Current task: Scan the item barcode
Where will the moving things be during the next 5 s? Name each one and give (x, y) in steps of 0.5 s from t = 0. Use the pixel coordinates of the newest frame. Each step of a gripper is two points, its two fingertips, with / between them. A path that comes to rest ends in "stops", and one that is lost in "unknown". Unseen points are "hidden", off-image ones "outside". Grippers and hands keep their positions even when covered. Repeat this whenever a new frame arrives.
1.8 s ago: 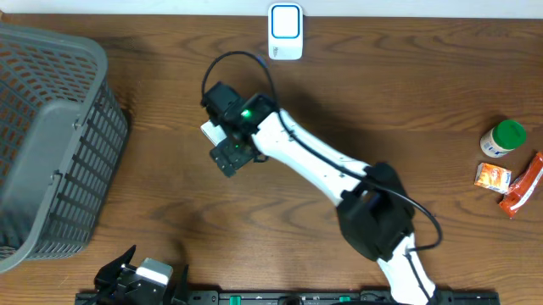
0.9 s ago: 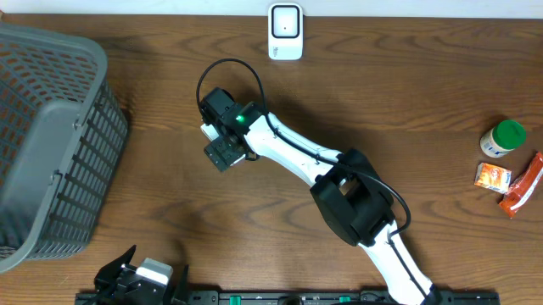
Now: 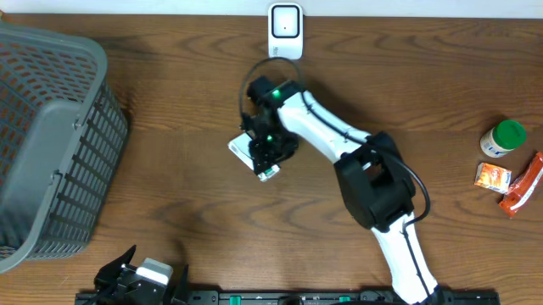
white and green box: (254, 158) (261, 169) (257, 169) (276, 141) (295, 113) (311, 89) (311, 89) (311, 89) (314, 93) (308, 118) (300, 115)
robot's right gripper: (259, 173)/(271, 167) (267, 183)/(277, 182) (263, 181)/(272, 179) (292, 143)/(303, 139) (314, 62)/(335, 52) (320, 84)/(353, 73) (307, 97)/(337, 85) (304, 101)/(334, 87) (317, 101)/(328, 95) (312, 133)/(322, 130) (300, 133)/(308, 131)

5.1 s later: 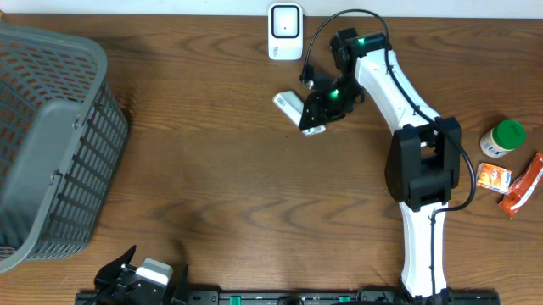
white and green box: (299, 113) (320, 47) (311, 41) (303, 36) (336, 36) (384, 50) (456, 121) (471, 134) stops
robot's left gripper: (137, 247)/(184, 266) (137, 247)/(184, 266) (137, 247)/(184, 266) (137, 247)/(184, 266) (137, 247)/(184, 266) (137, 247)/(184, 266) (137, 247)/(184, 266) (137, 247)/(184, 266) (137, 247)/(184, 266) (125, 208)/(181, 231) (148, 155)/(192, 176)
robot's right gripper: (304, 124)/(313, 122) (317, 65)/(329, 61) (327, 18)/(336, 14) (310, 44)/(316, 37) (334, 46)/(339, 39) (435, 107)/(446, 104) (468, 131)/(498, 142) (473, 45)/(511, 71) outside (539, 25)/outside outside

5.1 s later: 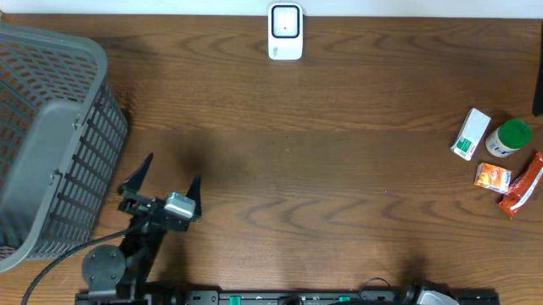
robot's left gripper: (153, 154)/(195, 174) (154, 159)/(194, 173) (140, 169)/(180, 170) (141, 176)/(180, 175) (139, 177)/(178, 175) (135, 175)/(175, 173) stops
robot's right gripper: outside outside (531, 4)/outside (518, 79)/outside (510, 90)/outside (527, 179)/outside outside outside outside (499, 237)/outside (453, 190)/(513, 191)

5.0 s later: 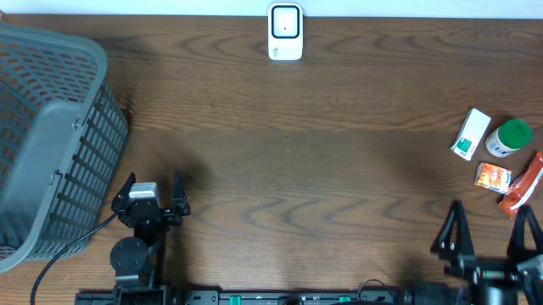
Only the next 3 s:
robot's right gripper: (457, 196)/(517, 198) (402, 165)/(448, 162) (389, 173)/(433, 170) stops

